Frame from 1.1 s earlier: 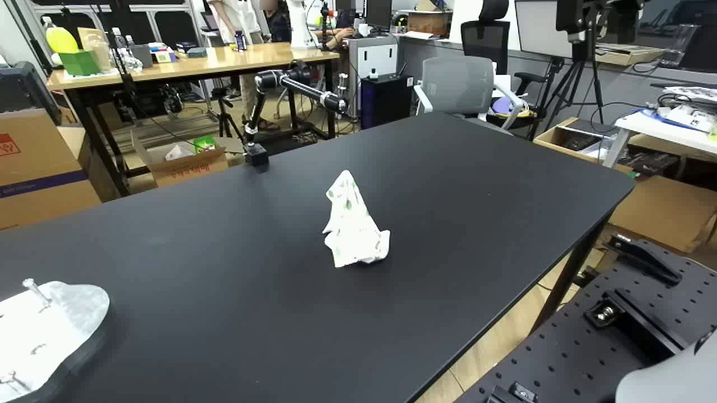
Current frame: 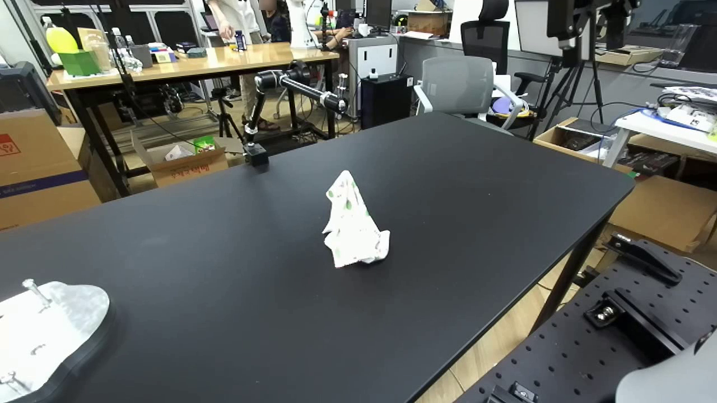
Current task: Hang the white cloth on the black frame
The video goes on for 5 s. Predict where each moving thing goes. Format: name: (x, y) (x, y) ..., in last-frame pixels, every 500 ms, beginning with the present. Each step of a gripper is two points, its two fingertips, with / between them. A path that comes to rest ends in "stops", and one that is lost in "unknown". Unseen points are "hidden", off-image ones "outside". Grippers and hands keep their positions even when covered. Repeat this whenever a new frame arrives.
white patterned cloth: (355, 226) (355, 226) (355, 226) (355, 226) (355, 226) (361, 225) (383, 211) (369, 127) (334, 79) (322, 70) (321, 71)
black two-finger gripper: (568, 49)/(616, 47) (489, 111)/(536, 101) (409, 173)/(456, 155) (336, 231)/(382, 207) (352, 238)/(383, 220) (370, 235)/(380, 228) (396, 207)/(401, 201) (371, 99)/(376, 93) (330, 44)/(335, 39) (321, 35)/(325, 30) (324, 38)/(329, 33)

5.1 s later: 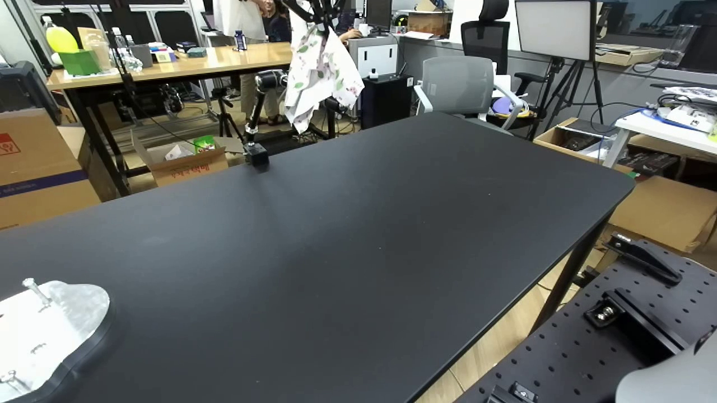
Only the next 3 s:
white patterned cloth: (320, 72) (325, 75) (327, 79) (330, 88) (334, 94) (332, 94) (337, 98)
black two-finger gripper: (325, 38)/(329, 34) (342, 42)/(347, 37) (345, 50)/(351, 46) (353, 67)/(360, 62) (357, 78)/(371, 74) (347, 73)/(382, 67) (339, 59)/(384, 43)

